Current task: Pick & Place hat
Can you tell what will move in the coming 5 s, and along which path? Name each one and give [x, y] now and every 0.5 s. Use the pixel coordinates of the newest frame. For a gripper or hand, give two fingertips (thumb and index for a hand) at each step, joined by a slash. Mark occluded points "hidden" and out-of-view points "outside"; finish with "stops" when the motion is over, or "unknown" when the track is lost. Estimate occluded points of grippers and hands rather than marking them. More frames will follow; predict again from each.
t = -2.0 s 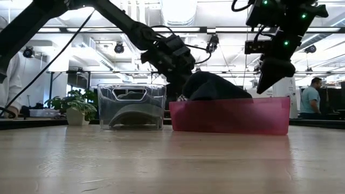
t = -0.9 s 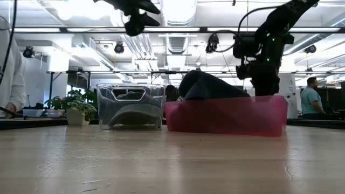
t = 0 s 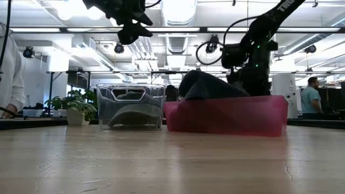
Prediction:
pink plastic bin: [226, 116] [225, 116] [215, 115] [212, 115] stops
dark cap with white logo: [215, 99] [214, 100] [207, 103] [203, 104] stops
navy baseball cap: hidden hidden hidden hidden hidden hidden hidden hidden hidden [313, 67] [291, 60]
hand on the left: [15, 113]/[10, 118] [15, 113]/[10, 118] [15, 113]/[10, 118] [14, 113]/[10, 118] outside outside [13, 74]/[17, 80] outside outside [39, 115]/[38, 119] [42, 113]/[40, 119]
robot's left gripper: [151, 35]/[151, 25] [151, 38]/[151, 30] [149, 42]/[150, 33] [163, 28]/[166, 17] [156, 41]/[162, 26] [131, 77]/[135, 65] [112, 97]/[111, 89] [98, 106]/[94, 99] [97, 106]/[95, 98] [136, 44]/[135, 31] outside
robot's right gripper: [254, 115]/[255, 117] [248, 115]/[248, 116] [237, 112]/[237, 112] [236, 87]/[241, 93] [281, 65]/[281, 74] outside outside outside outside [313, 42]/[313, 42] [252, 15]/[252, 15]

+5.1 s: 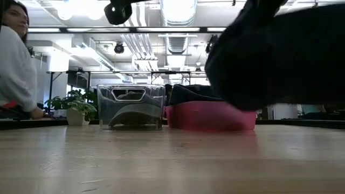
navy baseball cap: [286, 58] [263, 78] [258, 93] [257, 105] [253, 107] [242, 106] [243, 105] [248, 104] [249, 108] [248, 113] [248, 119]
hand on the left: [43, 113]/[41, 119] [39, 114]/[36, 119] [36, 115]/[33, 119] [33, 115]/[30, 120] [33, 115]/[30, 120] [34, 115]/[31, 120] [33, 115]/[31, 120] [35, 115]/[32, 120] stops
robot's left gripper: outside [156, 21]/[158, 6] [176, 53]/[177, 37] [156, 60]/[154, 40] [186, 91]/[189, 73] [271, 82]/[284, 63] [180, 46]/[177, 27] [208, 108]/[211, 96] [224, 125]/[232, 122] [222, 132]/[232, 133] [217, 83]/[223, 76]
robot's right gripper: [256, 27]/[256, 27] [252, 62]/[251, 62] [283, 47]/[267, 50] [331, 66]/[308, 70] outside/[340, 141] [329, 142]/[318, 141] [329, 143]/[316, 141] [316, 140]/[305, 140] [287, 130]/[280, 133] [281, 111]/[273, 116] [304, 123]/[293, 126]

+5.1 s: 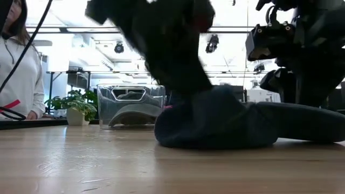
navy baseball cap: [248, 120] [254, 117] [258, 116] [258, 116] [258, 116] [246, 84] [235, 53] [219, 51] [202, 60] [194, 65] [199, 84]
hand on the left: [37, 115]/[34, 120] [38, 114]/[35, 119] [45, 114]/[42, 119] [62, 114]/[59, 119] [42, 109]/[44, 116] outside outside outside outside [307, 84]/[310, 88] outside
robot's left gripper: [212, 100]/[217, 95] [234, 133]/[243, 131] [215, 47]/[220, 31] [177, 44]/[178, 25] [111, 33]/[98, 15] [76, 31]/[63, 16] [81, 18]/[72, 5] [92, 13]/[85, 0] [102, 16]/[102, 6] [110, 26]/[113, 18] [112, 29]/[115, 22]
robot's right gripper: [300, 123]/[290, 126] [289, 117]/[281, 121] [340, 42]/[313, 55] outside/[339, 78] outside/[302, 106] [261, 131]/[254, 124] [221, 40]/[221, 41] [219, 25]/[219, 25] [204, 49]/[204, 49] [198, 52]/[198, 52] [212, 81]/[213, 83]

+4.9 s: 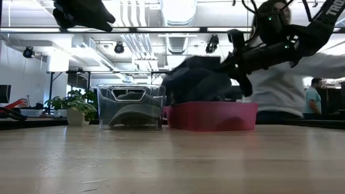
navy baseball cap: [198, 82] [202, 90] [201, 91] [201, 91] [199, 90] [198, 90] [198, 90] [198, 91] [197, 91] stops
robot's left gripper: [112, 29]/[115, 21] [118, 29]/[122, 20] [157, 38]/[163, 29] [178, 60]/[184, 55] [183, 78]/[185, 73] [186, 82]/[187, 76] [188, 75]/[189, 69] [182, 81]/[184, 75] [184, 70]/[186, 66] [166, 77]/[168, 71] [175, 91]/[177, 87]
robot's right gripper: [208, 76]/[208, 77] [218, 83]/[223, 88] [215, 92]/[219, 93] [219, 94]/[222, 93] [216, 92]/[217, 91] [225, 95]/[227, 93] [223, 73]/[225, 74] [212, 95]/[212, 96] [213, 105]/[213, 105] [214, 96]/[214, 96] [217, 99]/[217, 99]

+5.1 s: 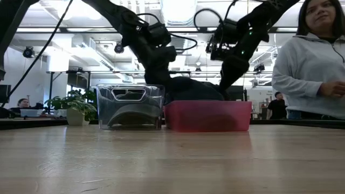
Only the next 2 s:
hand on the left: [341, 82]/[344, 87] [341, 82]/[344, 86] [336, 84]/[339, 87] [332, 86]/[333, 88] [337, 85]/[339, 87]
robot's left gripper: [172, 92]/[173, 89] [158, 63]/[160, 58] [127, 27]/[127, 14] [108, 3]/outside [97, 12]/outside
robot's right gripper: [218, 95]/[217, 96] [225, 69]/[225, 72] [253, 22]/[251, 34] [261, 2]/[253, 18] [258, 14]/[250, 30]

